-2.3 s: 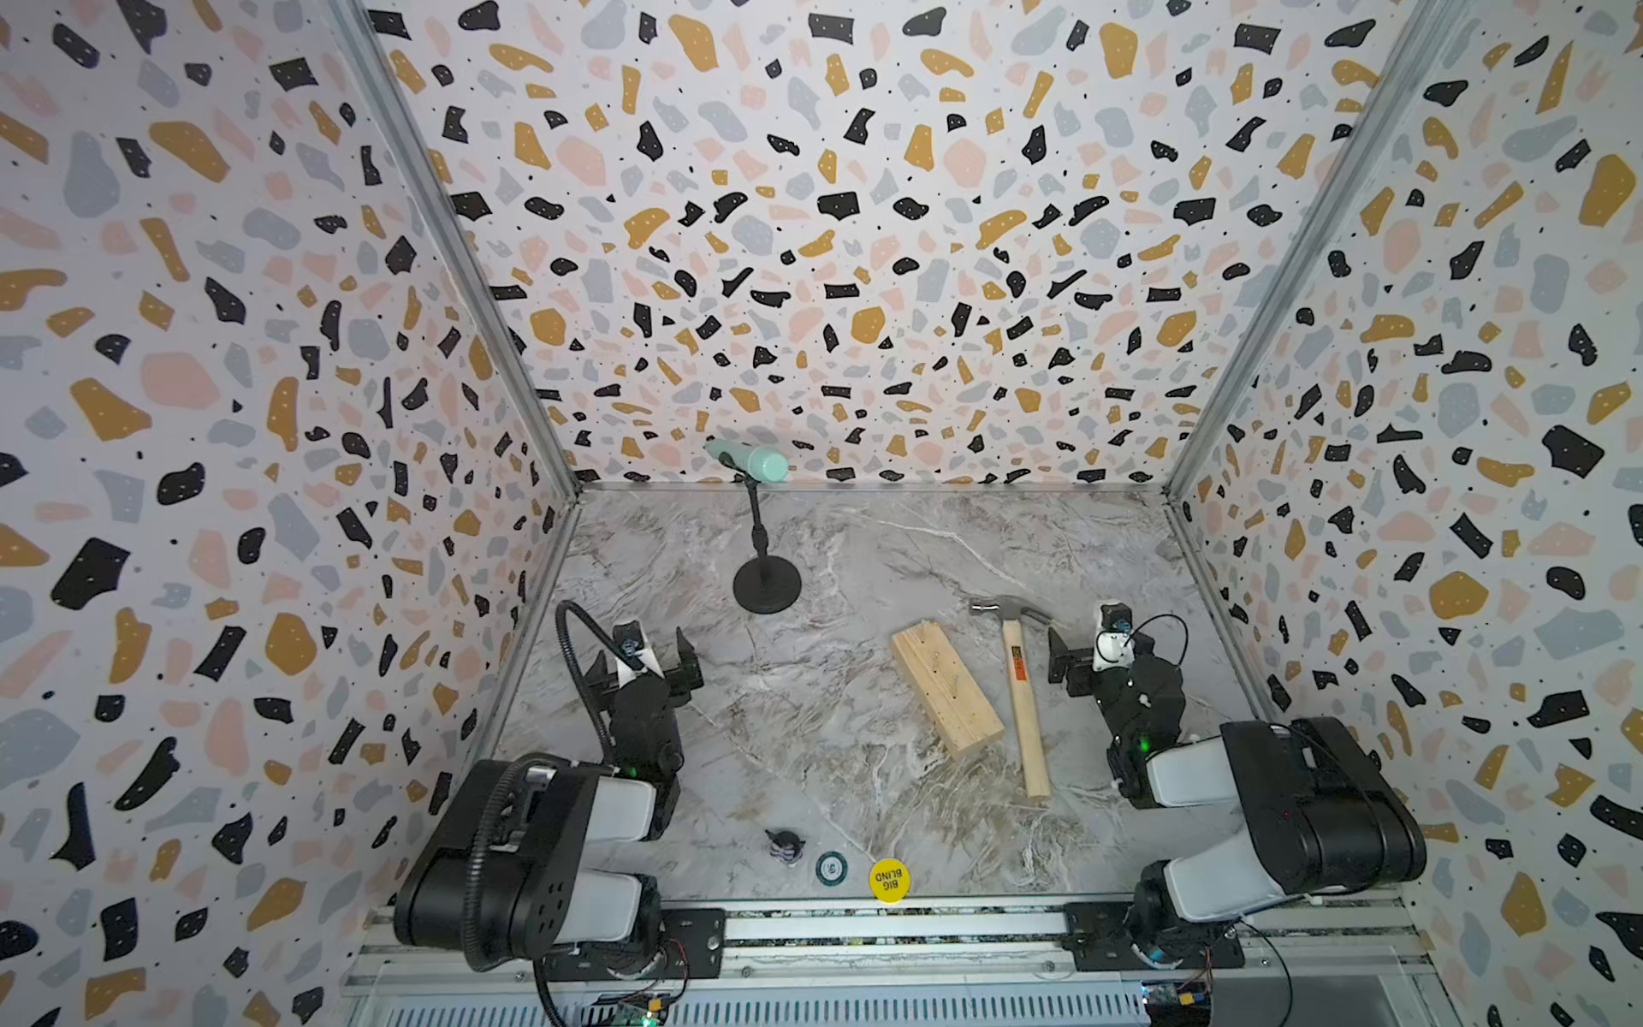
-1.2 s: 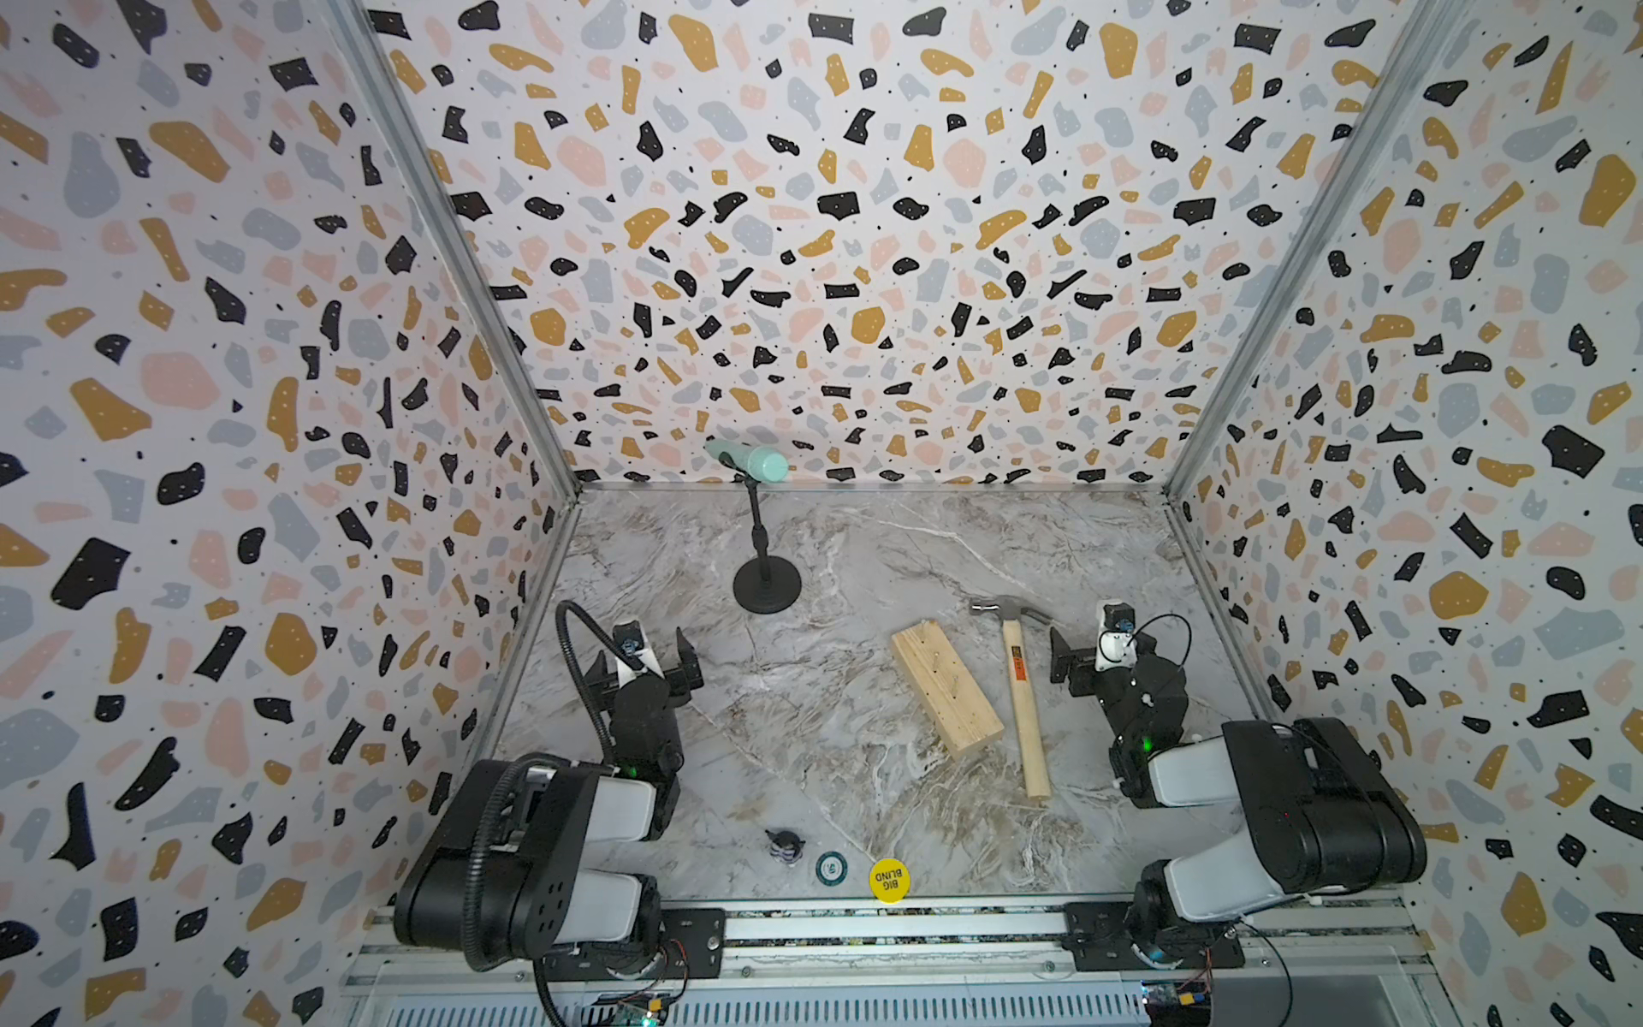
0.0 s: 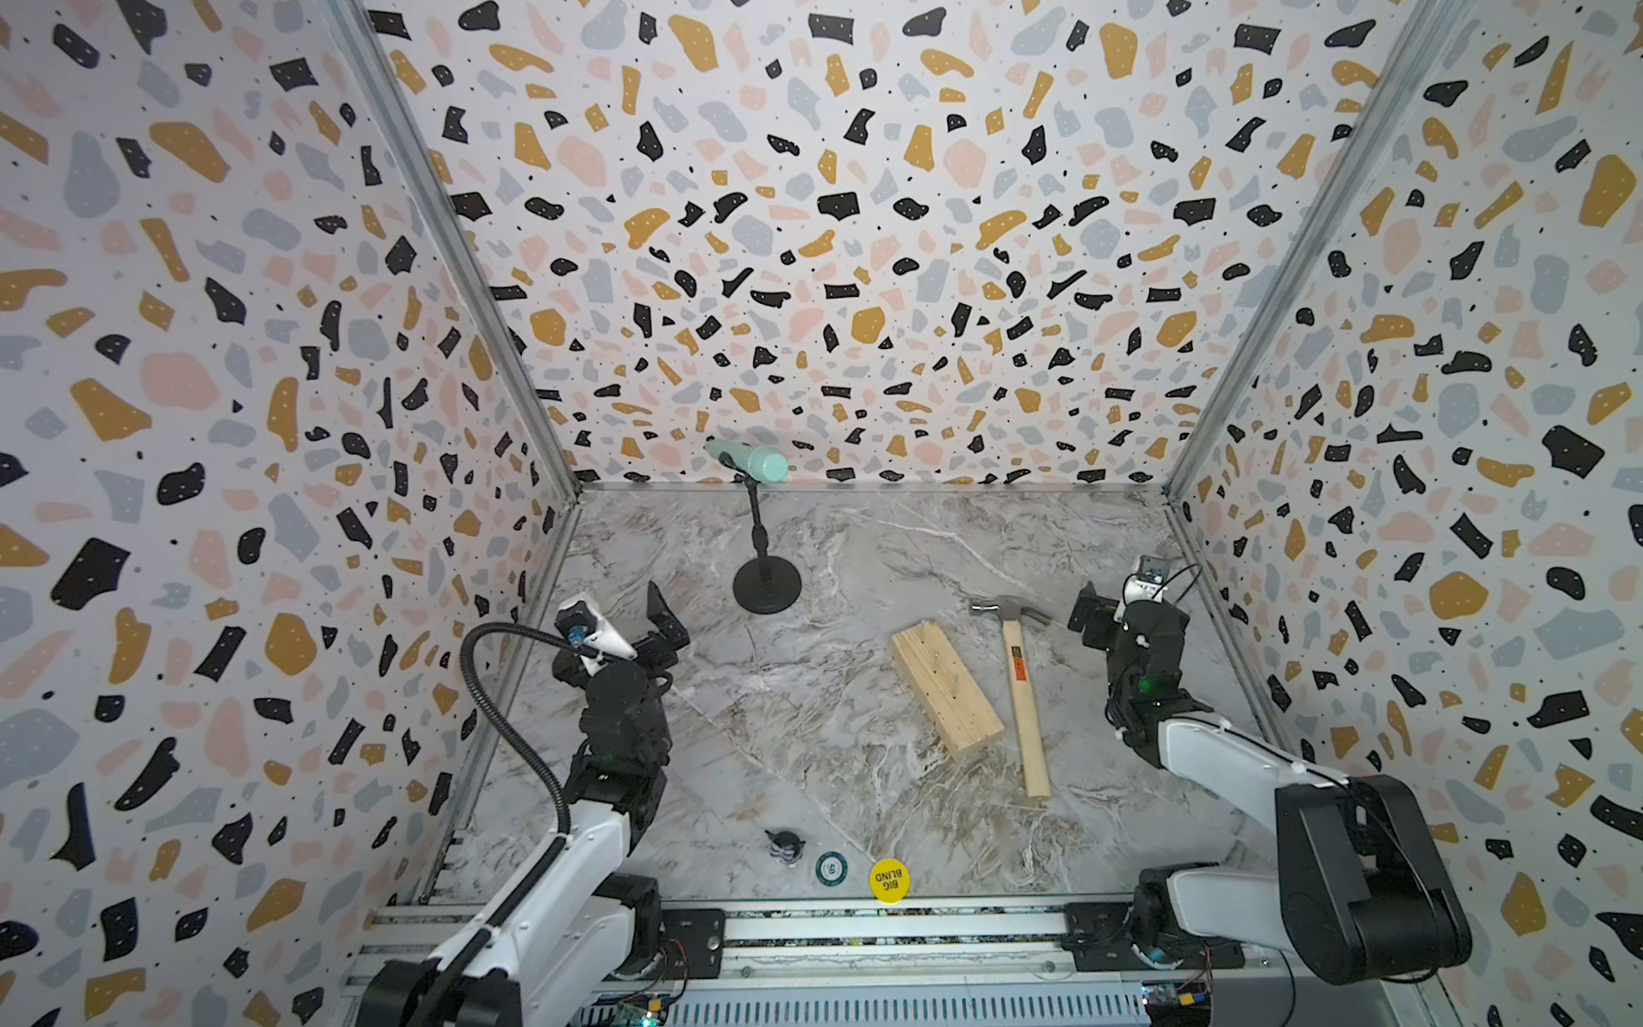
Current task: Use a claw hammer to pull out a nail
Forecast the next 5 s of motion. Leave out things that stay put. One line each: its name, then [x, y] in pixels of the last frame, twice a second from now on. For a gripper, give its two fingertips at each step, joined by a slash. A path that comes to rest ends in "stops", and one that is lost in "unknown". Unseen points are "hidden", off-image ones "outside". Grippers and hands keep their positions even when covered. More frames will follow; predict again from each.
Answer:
robot's left gripper: [579, 624]/[646, 590] [618, 548]/[681, 520] [684, 534]/[749, 523] [737, 576]/[799, 584] [768, 604]/[824, 619] [769, 605]/[824, 619] [768, 606]/[821, 620] stops
robot's right gripper: [1093, 585]/[1159, 602] [1076, 568]/[1142, 589] [1016, 573]/[1079, 580] [989, 606]/[1046, 610] [984, 631]/[1036, 634] [990, 640]/[1036, 643] [992, 634]/[1033, 635] [996, 633]/[1030, 634] stops

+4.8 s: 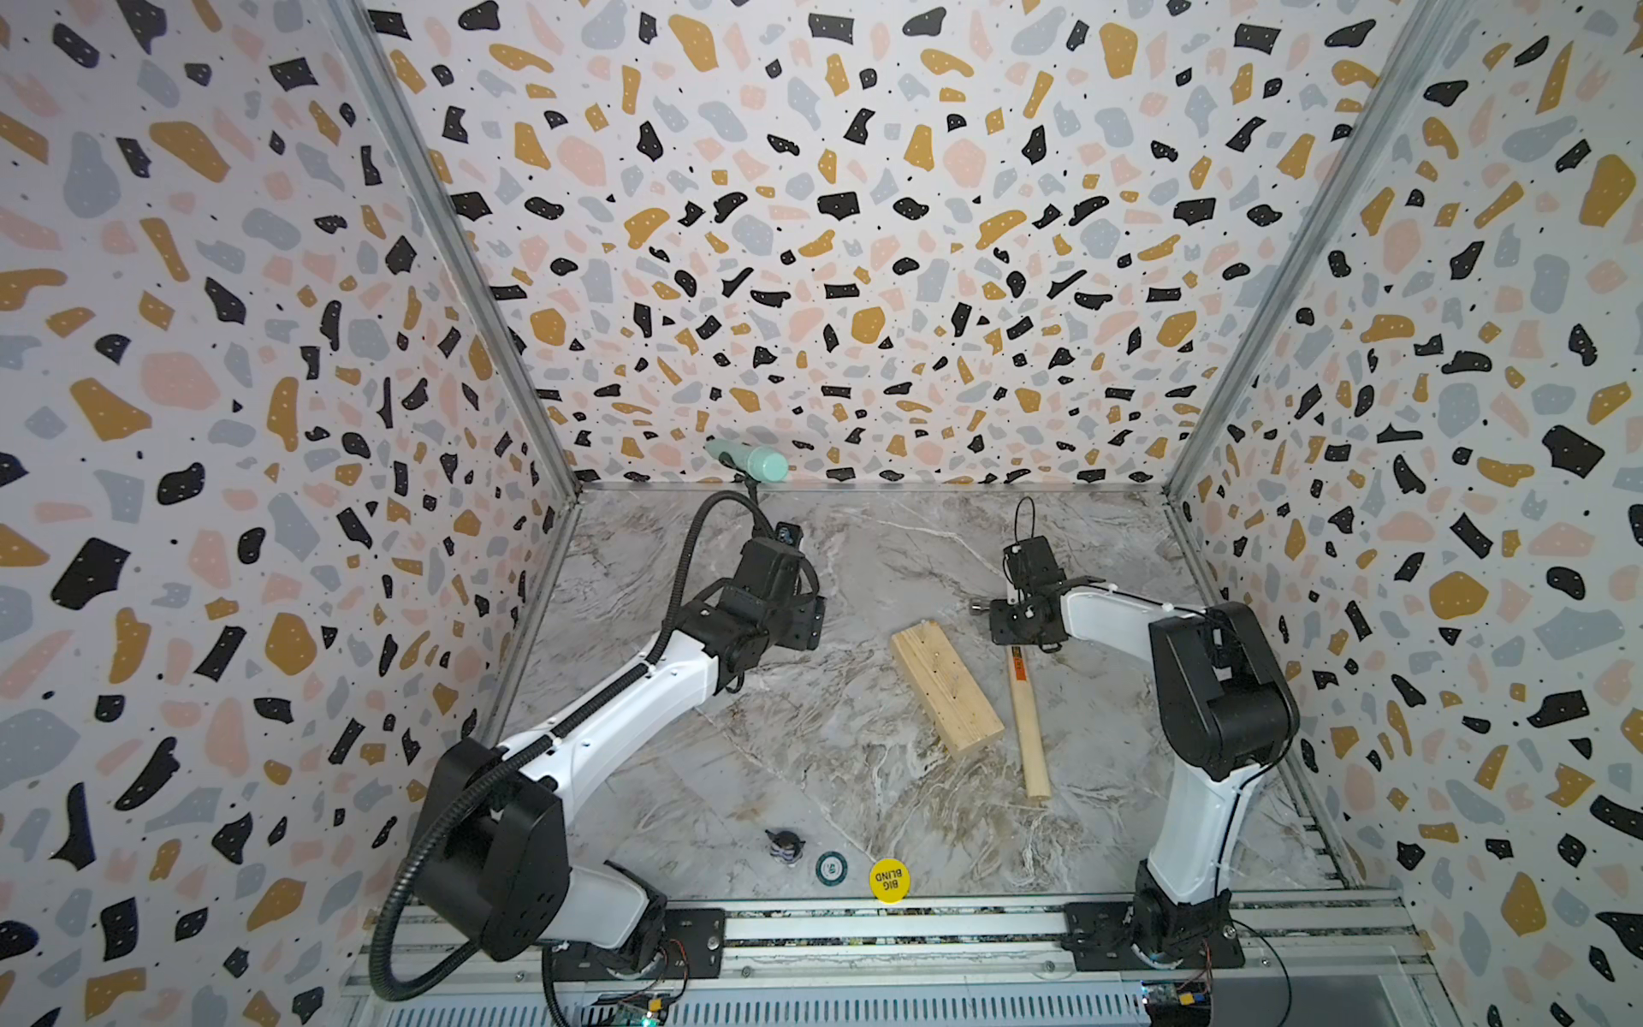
claw hammer with wooden handle: [1022, 693] [1022, 693] [1022, 693] [1022, 694] [1024, 697] [1024, 701] [1023, 699] [1012, 686] [990, 678] [970, 675] [966, 675]
robot's left gripper: [763, 598]/[815, 610] [761, 597]/[812, 608] [759, 597]/[811, 607] [748, 590]/[799, 597] [746, 589]/[797, 596] [747, 589]/[798, 595] [750, 588]/[801, 594] [758, 587]/[808, 593] [785, 587]/[831, 593] [816, 587]/[857, 592] [830, 582]/[866, 588]
robot's right gripper: [996, 630]/[1018, 630] [996, 630]/[1018, 630] [999, 630]/[1017, 630] [999, 630]/[1017, 629] [999, 631]/[1017, 630] [996, 638]/[1015, 637] [992, 626]/[1011, 624] [972, 606]/[992, 600] [929, 599]/[948, 587] [903, 610]/[921, 595] [896, 618]/[913, 602]

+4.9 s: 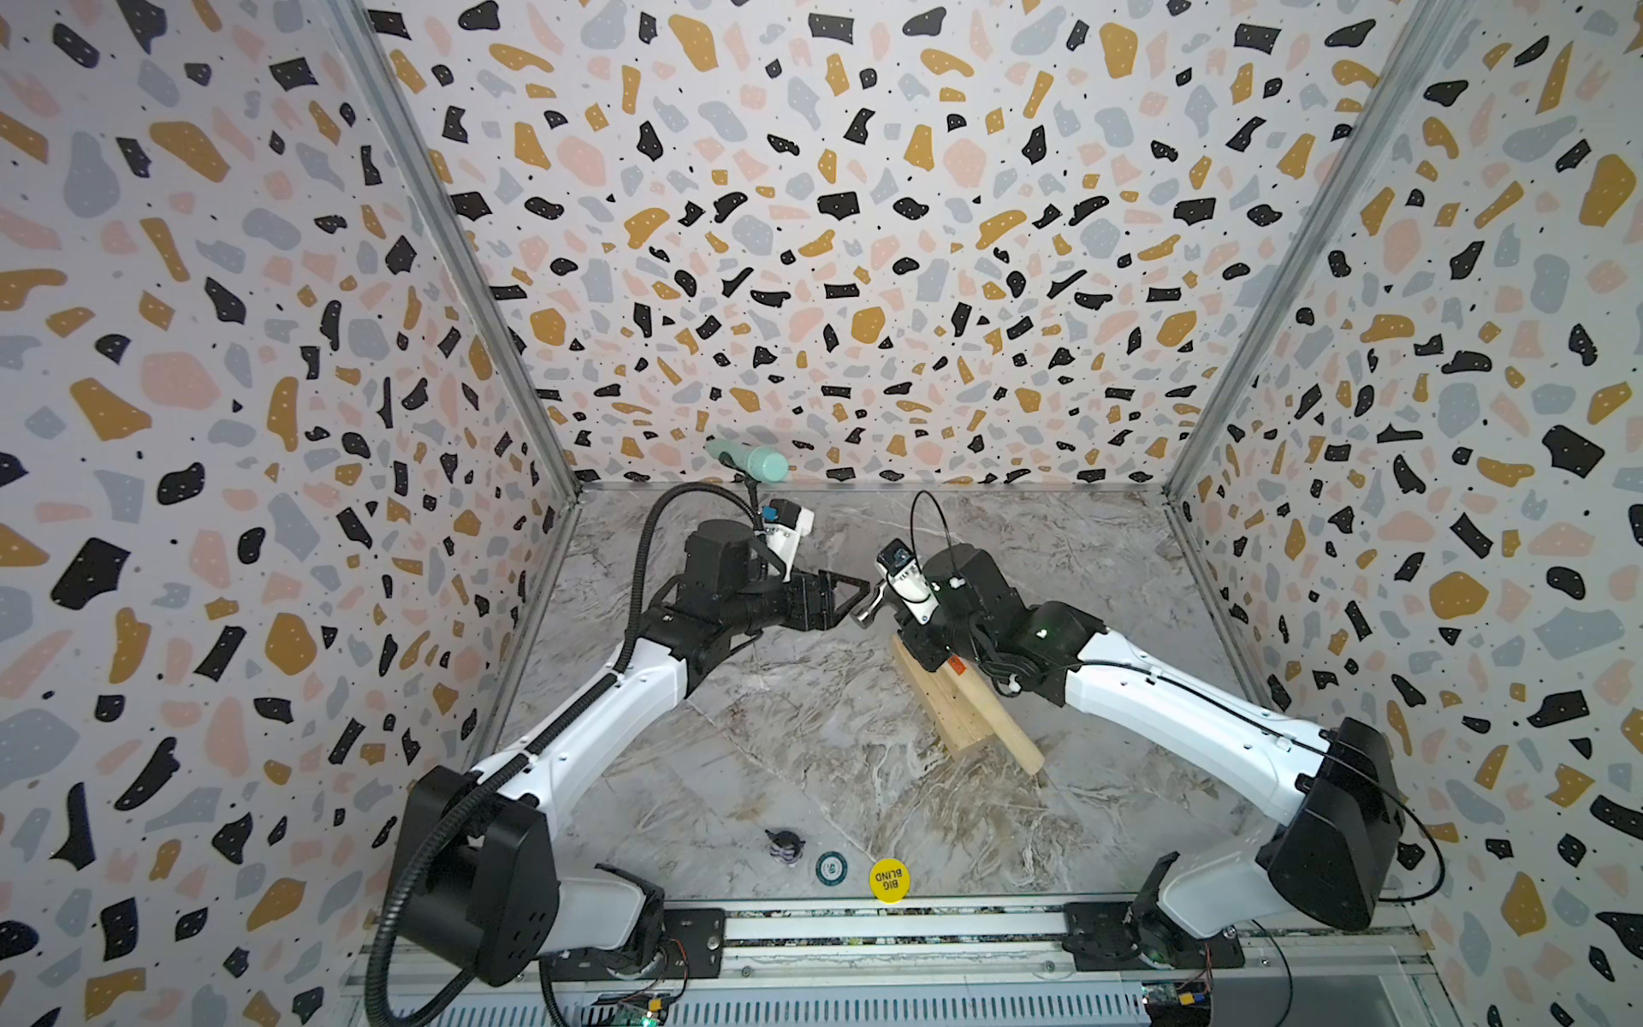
claw hammer with wooden handle: [968, 675] [958, 673] [946, 673] [937, 670] [930, 663] [932, 662] [932, 658] [937, 657] [951, 658] [960, 645] [959, 620]
robot's left gripper: [826, 582]/[863, 588] [843, 588]/[876, 591] [847, 593]/[877, 595] [850, 595]/[876, 597] [854, 599]/[875, 600] [863, 605]/[879, 606] [868, 603]/[875, 603] [870, 601]/[877, 601] [883, 602]/[888, 601] [883, 600]/[888, 599] [879, 578]/[883, 575]
robot's right gripper: [898, 617]/[915, 601] [886, 622]/[902, 605] [876, 627]/[891, 609] [868, 634]/[881, 615] [863, 625]/[877, 606] [865, 624]/[879, 605] [866, 622]/[880, 603] [868, 620]/[881, 602] [881, 620]/[899, 596] [889, 614]/[929, 572] [929, 584]/[978, 554]

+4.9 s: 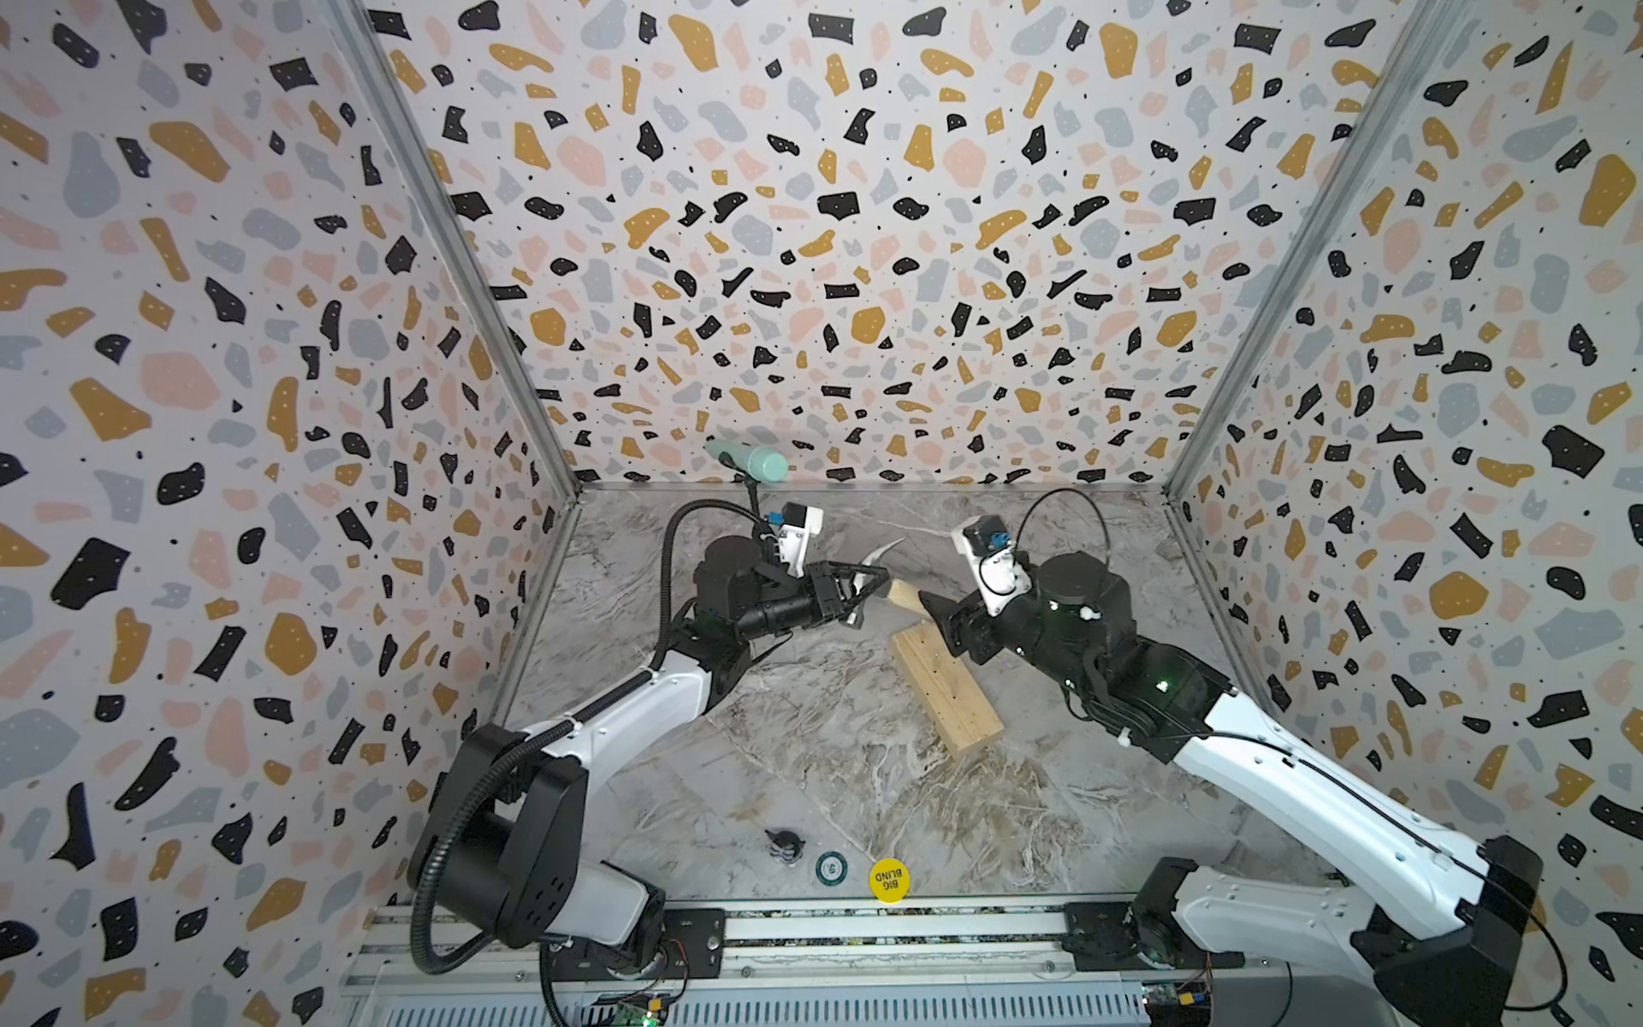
claw hammer with wooden handle: [960, 624] [948, 595] [936, 568] [930, 545] [929, 526] [926, 525] [925, 524] [924, 517] [926, 512] [925, 506] [924, 499]
robot's left gripper: [880, 580]/[885, 577] [868, 567]/[872, 563] [848, 552]/[851, 546] [832, 547]/[833, 542] [825, 534]/[824, 529] [822, 535]/[820, 530] [821, 538]/[820, 533] [825, 540]/[823, 535] [832, 546]/[831, 540] [838, 558]/[836, 553] [842, 567]/[841, 563]
robot's right gripper: [921, 594]/[970, 561] [924, 586]/[968, 566] [933, 581]/[964, 575] [924, 589]/[939, 588] [922, 592]/[928, 594] [911, 589]/[914, 592] [899, 577]/[899, 579] [886, 561]/[886, 563] [886, 541]/[885, 542] [888, 525]/[887, 527] [888, 507]/[886, 509]

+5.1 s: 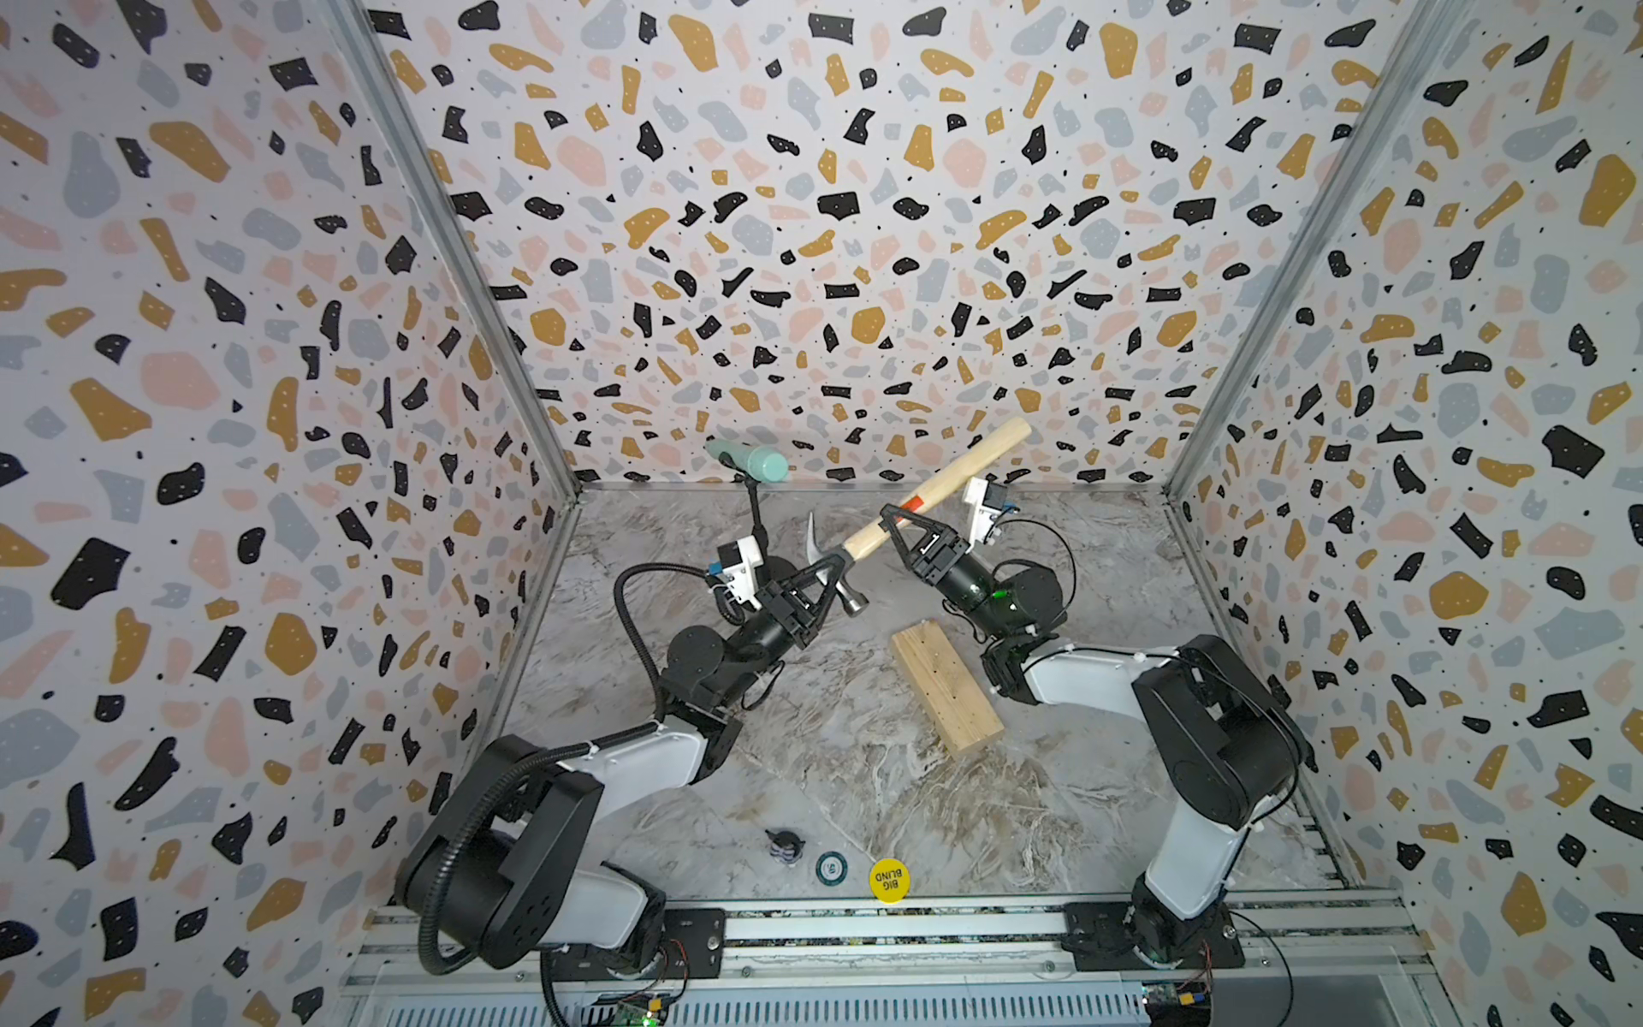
claw hammer with wooden handle: [924, 498] [921, 504] [919, 508] [920, 505] [923, 504] [935, 503] [956, 500] [978, 496] [994, 500] [989, 524] [963, 571]
robot's left gripper: [843, 569]/[843, 565] [855, 590]/[855, 586] [860, 603]/[861, 600] [860, 605]/[861, 602] [861, 605]/[862, 603] [862, 608]/[865, 601] [862, 607]/[868, 600] [865, 601]/[875, 594] [865, 601]/[878, 595] [867, 608]/[882, 601] [872, 613]/[887, 605]
robot's right gripper: [887, 506]/[886, 508] [884, 501]/[883, 504] [883, 500]/[881, 503] [882, 500]/[880, 503] [886, 498]/[885, 501] [896, 497]/[896, 499] [919, 491]/[918, 492] [936, 492]/[937, 493] [948, 502]/[952, 501] [950, 529]/[960, 525] [923, 589]/[935, 579]

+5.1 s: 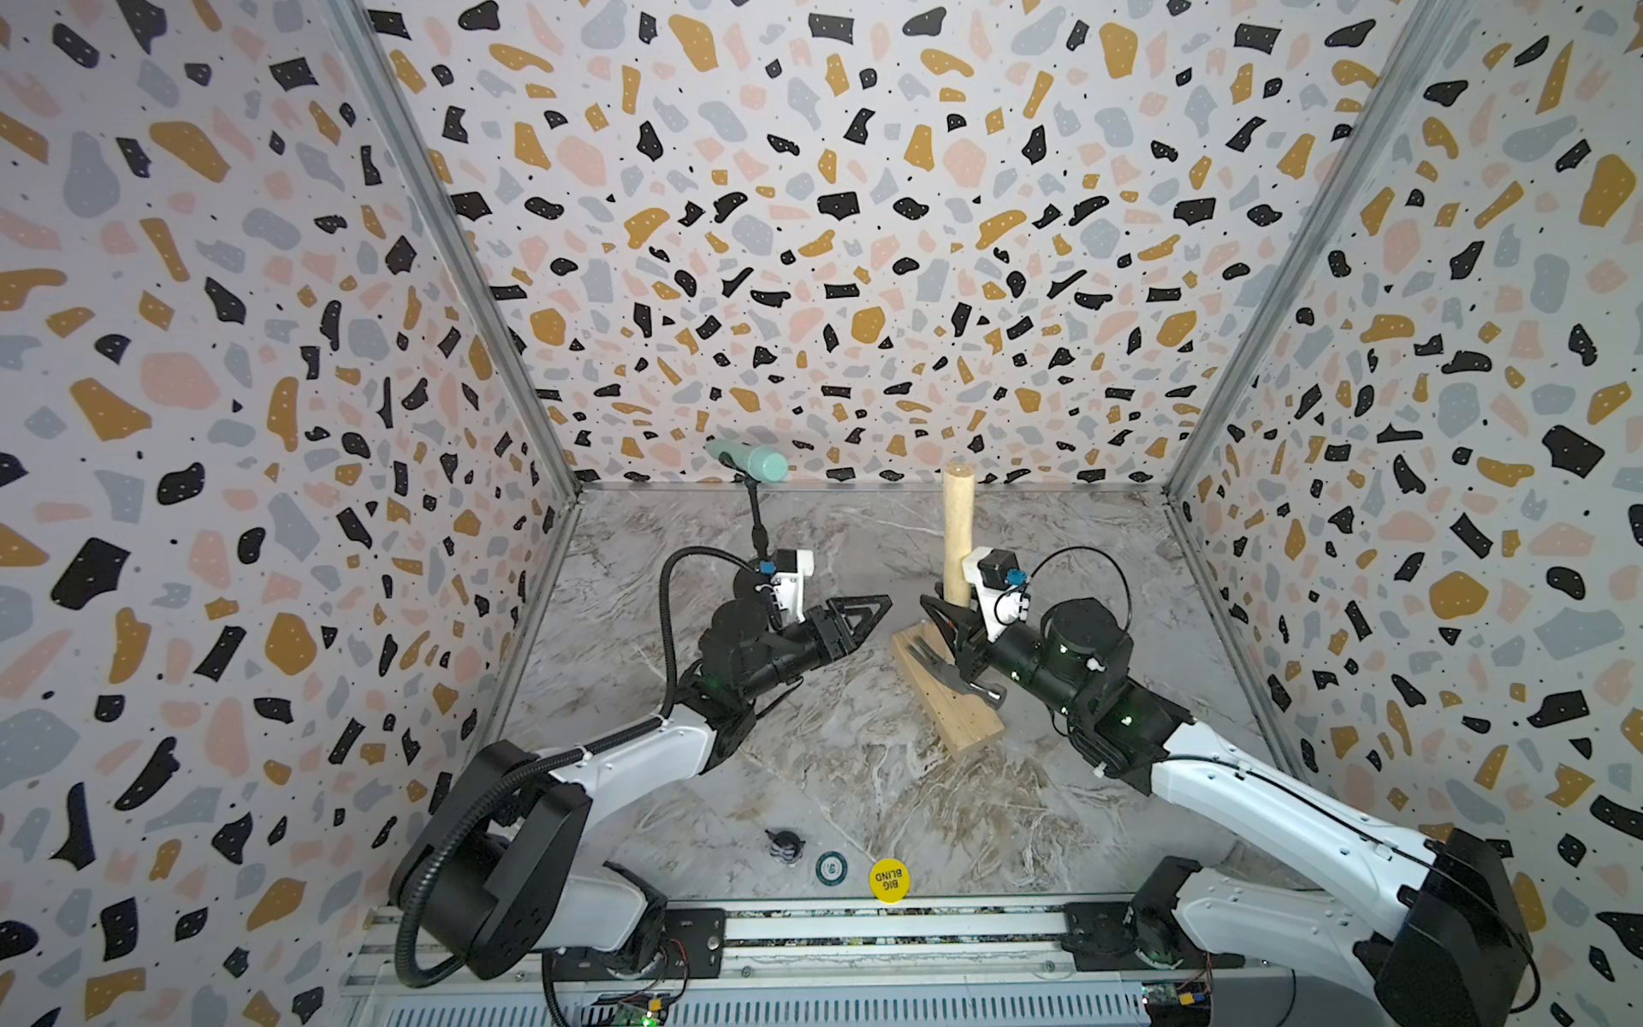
claw hammer with wooden handle: [958, 580] [960, 606] [960, 634] [978, 644] stops
robot's left gripper: [872, 613]/[887, 605] [873, 615]/[888, 606] [872, 624]/[888, 615] [880, 639]/[897, 629] [886, 653]/[905, 643] [889, 664]/[910, 656] [896, 679]/[919, 674] [914, 692]/[934, 690] [917, 701]/[936, 700] stops
robot's right gripper: [924, 596]/[936, 586] [932, 622]/[943, 611] [930, 651]/[941, 639] [947, 653]/[958, 642] [940, 661]/[949, 648] stops

